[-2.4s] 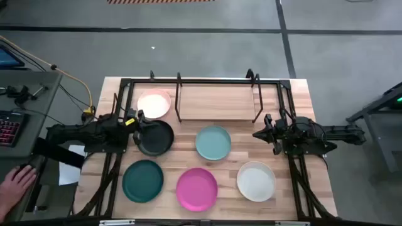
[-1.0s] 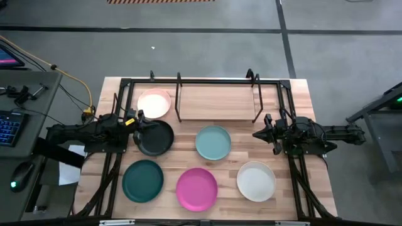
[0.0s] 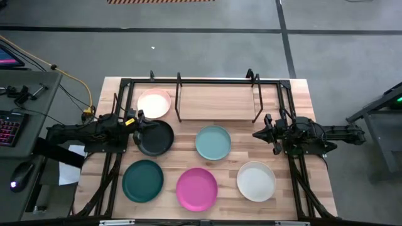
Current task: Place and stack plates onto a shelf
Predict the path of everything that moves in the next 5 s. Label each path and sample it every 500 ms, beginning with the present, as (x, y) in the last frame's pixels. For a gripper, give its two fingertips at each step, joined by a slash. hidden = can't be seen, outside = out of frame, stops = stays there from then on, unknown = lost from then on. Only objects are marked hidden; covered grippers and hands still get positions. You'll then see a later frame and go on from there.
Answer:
robot's right gripper: (253, 135)/(253, 135) (253, 135)/(253, 135) (256, 129)/(256, 129) (256, 117)/(256, 117) (233, 136)/(238, 135) (228, 141)/(233, 141) (229, 141)/(235, 141) (230, 139)/(235, 139) (230, 138)/(235, 138) (230, 135)/(230, 135) (236, 133)/(236, 133)

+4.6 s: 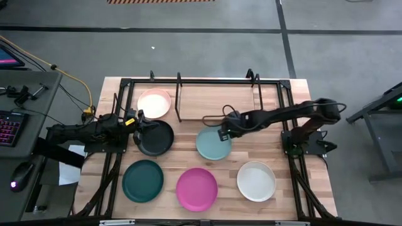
light blue plate: (214, 143) (214, 143) (214, 143) (213, 143) (226, 120) (235, 103) (236, 99) stops
robot's left gripper: (159, 125)/(159, 125) (159, 125)/(159, 125) (159, 125)/(159, 125) (159, 125)/(159, 125) (159, 125)/(159, 125) (159, 125)/(159, 125) (159, 125)/(159, 125) (159, 125)/(159, 125) (159, 124)/(159, 124) (153, 114)/(153, 115) (158, 147)/(159, 150)
robot's right gripper: (230, 132)/(230, 132) (235, 135)/(235, 135) (228, 140)/(233, 139) (229, 140)/(230, 140) (243, 124)/(243, 124) (248, 112)/(248, 112) (247, 110)/(247, 111) (243, 111)/(247, 115) (238, 139)/(241, 138) (234, 136)/(236, 134) (234, 134)/(236, 132)

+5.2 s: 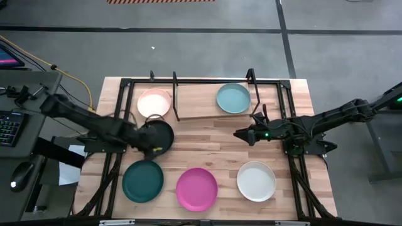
black plate: (155, 137) (155, 137) (155, 138) (160, 139) (188, 134) (192, 122) (196, 109) (198, 101) stops
robot's left gripper: (156, 148)/(158, 151) (161, 150)/(164, 153) (162, 152)/(164, 155) (162, 157)/(162, 157) (185, 146)/(185, 146) (206, 114)/(206, 114) (202, 117)/(202, 117) (200, 113)/(201, 114) (204, 109)/(205, 112) (183, 116)/(183, 120) (179, 117)/(179, 120)
robot's right gripper: (234, 134)/(236, 132) (235, 135)/(238, 133) (236, 136)/(238, 133) (236, 136)/(238, 133) (235, 136)/(238, 133) (235, 134)/(238, 131) (235, 133)/(238, 130) (235, 133)/(238, 130) (234, 132)/(236, 129) (234, 131)/(235, 128) (241, 147)/(244, 142)

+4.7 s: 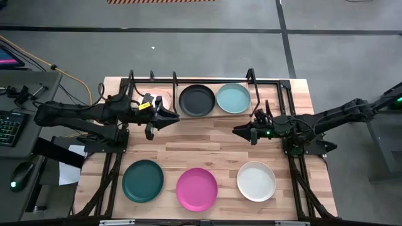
white plate: (256, 181) (256, 181) (256, 181) (256, 181) (228, 175) (218, 135) (226, 106) (231, 94) stops
robot's left gripper: (179, 116)/(179, 119) (179, 118)/(179, 121) (179, 118)/(179, 121) (179, 117)/(179, 120) (171, 104)/(169, 107) (166, 103)/(164, 106) (163, 106)/(162, 109) (155, 103)/(153, 107) stops
robot's right gripper: (233, 132)/(234, 129) (253, 163)/(256, 157) (264, 167)/(268, 163) (265, 168)/(266, 167) (241, 164)/(241, 164) (237, 122)/(237, 122) (237, 110)/(237, 110) (241, 107)/(241, 107) stops

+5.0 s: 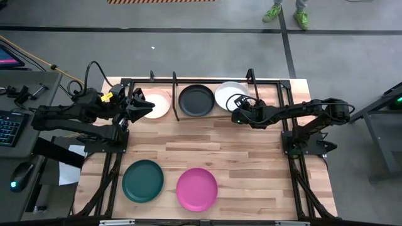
pale pink plate: (154, 104) (154, 104) (154, 104) (154, 104) (154, 104) (154, 104) (154, 104) (154, 104) (146, 105) (144, 84) (174, 66)
robot's left gripper: (155, 105)/(153, 108) (155, 105)/(153, 108) (158, 107)/(157, 110) (165, 108)/(164, 112) (150, 119)/(153, 122) (150, 120)/(154, 125) (154, 116)/(159, 122) (154, 116)/(158, 121) (154, 117)/(154, 118) (150, 102)/(150, 102) (172, 81)/(172, 81)
robot's right gripper: (242, 106)/(244, 108) (240, 103)/(243, 105) (222, 112)/(223, 111) (224, 114)/(224, 114) (224, 114)/(224, 113) (225, 113)/(225, 112) (225, 113)/(225, 112) (225, 113)/(225, 112) (225, 113)/(225, 112) (225, 113)/(225, 113) (231, 100)/(231, 100)

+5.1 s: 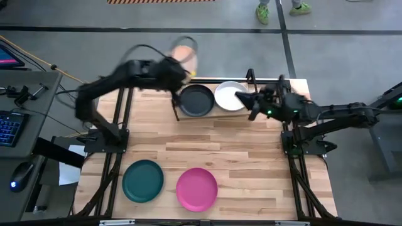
pale pink plate: (183, 63) (224, 86) (232, 93) stops
robot's left gripper: (183, 84)/(183, 84) (219, 104)/(219, 104) (227, 108)/(227, 108) (227, 107)/(227, 110) (213, 101)/(214, 107) (194, 94)/(194, 101) (172, 86)/(173, 93) (174, 90)/(175, 96) stops
robot's right gripper: (236, 94)/(236, 94) (249, 85)/(249, 84) (246, 86)/(246, 85) (246, 86)/(246, 85) (244, 89)/(244, 88) (240, 93)/(241, 93) (240, 94)/(240, 93) (224, 123)/(224, 122) (218, 170)/(221, 165) (213, 181)/(217, 177) (213, 182)/(215, 180)

